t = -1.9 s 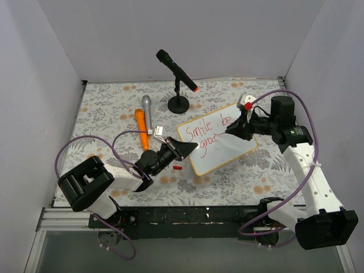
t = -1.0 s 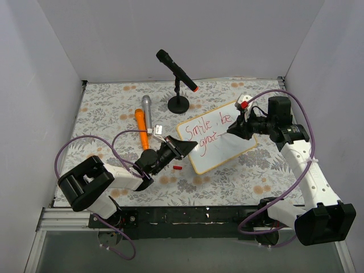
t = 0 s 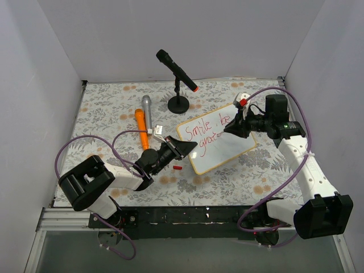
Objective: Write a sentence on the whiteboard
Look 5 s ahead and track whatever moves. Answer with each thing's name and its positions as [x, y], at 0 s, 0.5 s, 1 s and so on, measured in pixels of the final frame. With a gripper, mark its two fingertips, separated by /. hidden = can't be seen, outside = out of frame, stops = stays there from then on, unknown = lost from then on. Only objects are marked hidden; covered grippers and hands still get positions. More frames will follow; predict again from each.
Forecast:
white marker with red tip: [228, 130] [231, 131] [233, 132] [233, 132] [233, 130] [234, 129] [233, 130] [234, 133] stops
robot's right gripper: [224, 129]/[224, 127] [225, 132]/[226, 131] [228, 127]/[229, 126] [229, 129]/[230, 127] [229, 127]/[230, 126] [230, 127]/[231, 126] [229, 127]/[230, 126] [229, 131]/[230, 129] [230, 140]/[231, 138] [228, 132]/[229, 131] [229, 129]/[229, 127]

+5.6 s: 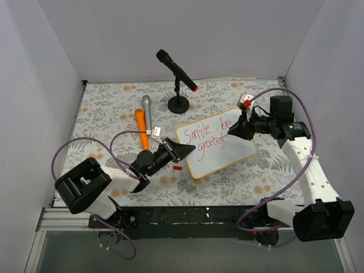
yellow-framed whiteboard: [216, 143] [215, 140] [215, 136] [214, 133] [214, 132] [220, 137] [221, 134] [220, 131] [220, 127] stops
white marker with red tip: [233, 133] [234, 132] [235, 132] [237, 131] [238, 134] [245, 131] [250, 131] [251, 131] [252, 127] [252, 124] [248, 123]
robot's left gripper: [195, 146]/[195, 145] [194, 146]/[195, 145] [195, 146]/[195, 146] [191, 140]/[191, 140] [190, 137]/[190, 137] [194, 139]/[194, 139] [195, 137]/[195, 137] [194, 134]/[194, 134] [194, 131]/[194, 132] stops
robot's right gripper: [228, 131]/[229, 129] [230, 129]/[231, 127] [229, 130]/[229, 128] [235, 129]/[236, 127] [235, 132]/[236, 130] [244, 129]/[245, 127] [251, 129]/[251, 127] [251, 129]/[251, 127] [253, 124]/[254, 123] [252, 121]/[253, 119] [248, 121]/[248, 120]

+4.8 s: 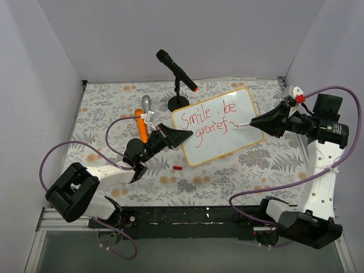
yellow-framed whiteboard: [218, 126] [218, 130] stops
white marker with red tip: [250, 123] [246, 123] [245, 127] [244, 129] [244, 130] [244, 132] [245, 132] [245, 132] [245, 128] [244, 124] [244, 124]
robot's left gripper: [192, 131]/[192, 131] [193, 133]/[193, 133] [194, 137]/[194, 137] stops
robot's right gripper: [250, 121]/[251, 119] [244, 121]/[245, 119] [243, 124]/[243, 122] [242, 128]/[242, 126] [241, 129]/[242, 127] [242, 130]/[242, 128] [243, 130]/[243, 128] [243, 130]/[243, 128] [242, 127]/[243, 125] [242, 119]/[242, 118] [240, 121]/[241, 120]

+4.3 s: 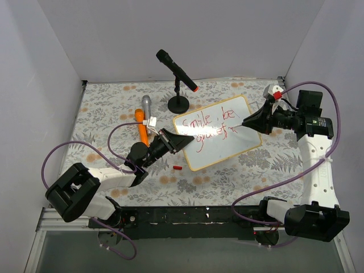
white marker with red tip: [245, 124] [244, 124] [244, 126] [245, 123] [246, 119] [247, 121] [248, 126] [247, 117] stops
robot's right gripper: [242, 122]/[243, 120] [240, 120]/[241, 118] [241, 124]/[242, 122] [242, 126]/[243, 124] [243, 115]/[244, 114] [243, 121]/[244, 120] [245, 125]/[246, 123] [245, 114]/[245, 112] [246, 115]/[247, 113] [247, 113]/[248, 112] [248, 111]/[249, 109]

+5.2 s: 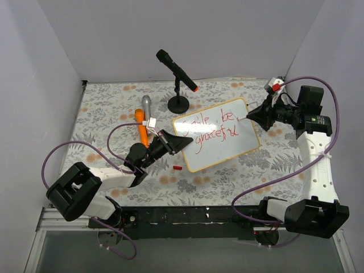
yellow-framed whiteboard: [217, 135] [215, 134] [213, 134] [209, 132] [210, 121] [222, 109] [231, 101] [237, 103] [243, 104] [246, 108] [246, 112]
white marker with red tip: [250, 117] [251, 122] [252, 121] [254, 115] [257, 116] [262, 112] [266, 109] stops
robot's left gripper: [192, 138]/[193, 138] [191, 137]/[192, 137] [191, 137]/[191, 136] [186, 137]/[186, 137] [190, 120]/[190, 120] [203, 111]/[203, 112] [212, 103]/[212, 103] [226, 108]/[226, 108] [227, 107]/[227, 108] [231, 112]/[232, 112] [230, 116]/[231, 116]
robot's right gripper: [247, 114]/[248, 113] [247, 125]/[248, 124] [251, 115]/[252, 113] [253, 113]/[254, 112] [257, 114]/[258, 113] [261, 108]/[262, 106] [265, 106]/[266, 105] stops

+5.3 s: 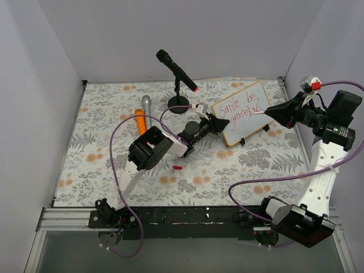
white marker with red tip: [266, 112] [266, 112] [265, 114] [261, 120] [257, 127] [253, 134] [252, 136] stops
robot's left gripper: [227, 120]/[229, 121] [223, 120]/[232, 123] [213, 123]/[226, 127] [191, 123]/[204, 129] [171, 157]/[186, 157] [169, 163]/[182, 170] [174, 161]/[178, 174] [176, 163]/[179, 172] stops
robot's right gripper: [266, 109]/[267, 108] [266, 110]/[267, 108] [265, 111]/[266, 110] [261, 118]/[262, 117] [252, 132]/[252, 131] [251, 133]/[252, 132] stops

